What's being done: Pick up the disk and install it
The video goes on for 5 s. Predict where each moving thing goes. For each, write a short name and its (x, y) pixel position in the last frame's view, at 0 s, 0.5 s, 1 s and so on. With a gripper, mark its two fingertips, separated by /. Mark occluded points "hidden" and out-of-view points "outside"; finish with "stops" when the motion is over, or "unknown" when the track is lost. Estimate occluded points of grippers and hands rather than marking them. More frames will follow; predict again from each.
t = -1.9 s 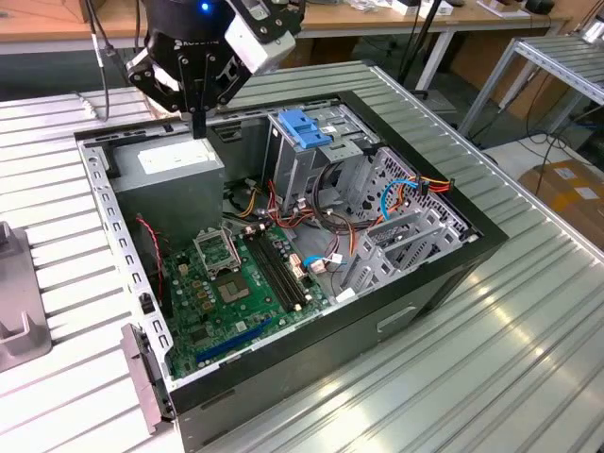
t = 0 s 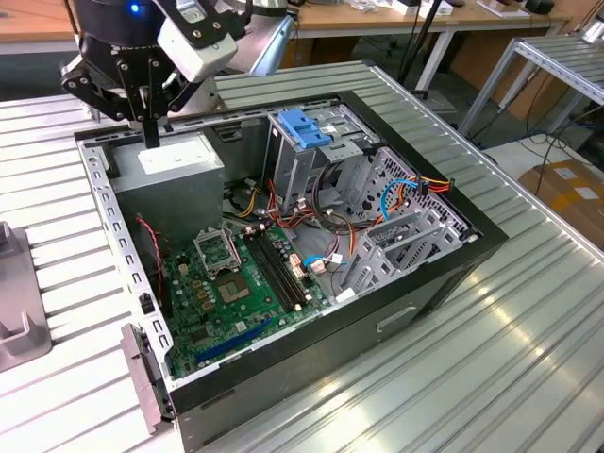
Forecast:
gripper: (154, 145)/(154, 145) (144, 147)/(144, 147) (136, 148)/(136, 148) (126, 150)/(125, 151) (116, 153)/(116, 153) (106, 155)/(106, 155) (95, 157)/(94, 157) (85, 159)/(85, 159) (73, 161)/(73, 161) (60, 164)/(60, 164) (49, 166)/(49, 166)

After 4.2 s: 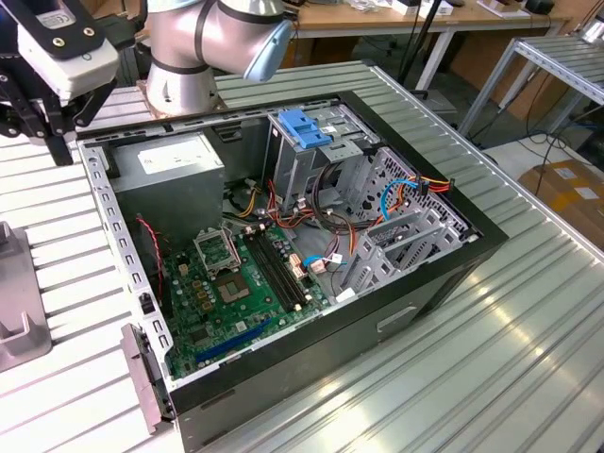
gripper: (68, 162)/(68, 162) (55, 165)/(55, 165) (43, 168)/(43, 168) (28, 171)/(27, 171) (22, 172)/(22, 172) (22, 171)/(21, 171) (21, 171)/(21, 171) (13, 173)/(13, 173) (0, 175)/outside outside outside

